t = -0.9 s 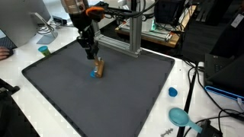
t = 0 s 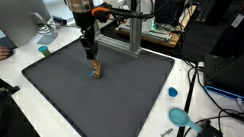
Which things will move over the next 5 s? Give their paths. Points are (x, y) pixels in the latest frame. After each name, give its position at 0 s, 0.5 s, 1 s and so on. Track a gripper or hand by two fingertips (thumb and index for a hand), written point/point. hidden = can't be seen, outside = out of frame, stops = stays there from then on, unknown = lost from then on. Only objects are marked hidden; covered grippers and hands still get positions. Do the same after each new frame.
wooden roller: (97, 67) (97, 68) (96, 68) (96, 68) (96, 68) (95, 68) (94, 68) (89, 69) (84, 69) (82, 66) (93, 63)
human hand: (6, 57)/(10, 53) (6, 57)/(10, 53) (6, 57)/(10, 53) (6, 57)/(10, 53) (6, 57)/(10, 53) (6, 57)/(10, 53) (6, 57)/(10, 53) (5, 52)/(9, 48) (3, 43)/(8, 40) (4, 44)/(8, 41) (4, 45)/(9, 42)
gripper: (93, 47)/(91, 52) (92, 48)/(90, 53) (91, 49)/(89, 54) (89, 50)/(87, 55) (87, 50)/(85, 55) (85, 50)/(84, 55) (85, 50)/(83, 55) (80, 50)/(78, 55) (75, 52)/(72, 57) (71, 48)/(66, 53) (88, 39)/(83, 45)

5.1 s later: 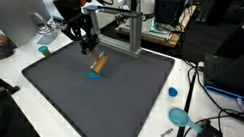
wooden roller: (98, 62) (96, 67) (94, 67) (92, 66) (92, 66) (93, 66) (91, 65) (89, 65) (87, 63) (89, 56) (101, 44)
human hand: (4, 45)/(9, 42) (4, 45)/(9, 42) (4, 45)/(9, 42) (4, 45)/(9, 42) (4, 44)/(9, 42) (4, 44)/(9, 41) outside outside outside outside (1, 54)/(4, 50)
gripper: (91, 40)/(85, 46) (92, 46)/(84, 50) (91, 44)/(82, 47) (91, 46)/(82, 49) (90, 48)/(82, 52) (89, 49)/(81, 52) (86, 48)/(78, 52) (84, 48)/(76, 52) (82, 47)/(74, 50) (84, 35)/(75, 38) (99, 20)/(89, 22)

